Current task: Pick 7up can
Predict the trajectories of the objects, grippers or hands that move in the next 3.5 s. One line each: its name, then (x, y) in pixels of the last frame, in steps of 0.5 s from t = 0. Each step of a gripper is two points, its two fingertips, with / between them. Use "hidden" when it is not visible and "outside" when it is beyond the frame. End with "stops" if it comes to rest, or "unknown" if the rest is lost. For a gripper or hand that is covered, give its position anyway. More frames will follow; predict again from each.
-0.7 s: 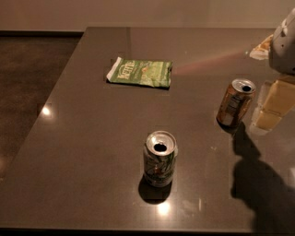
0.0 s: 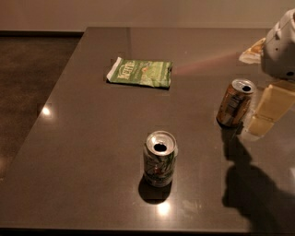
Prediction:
green and silver 7up can: (160, 159) (160, 159) (160, 159) (160, 159) (160, 159) (160, 159) (159, 157) (162, 146)
robot gripper: (241, 59)/(247, 137) (215, 72)/(227, 157) (194, 85)/(206, 172) (175, 97)/(185, 185) (165, 106)/(174, 193) (159, 116)/(167, 189) (151, 135)/(156, 171) (155, 123)/(159, 159)

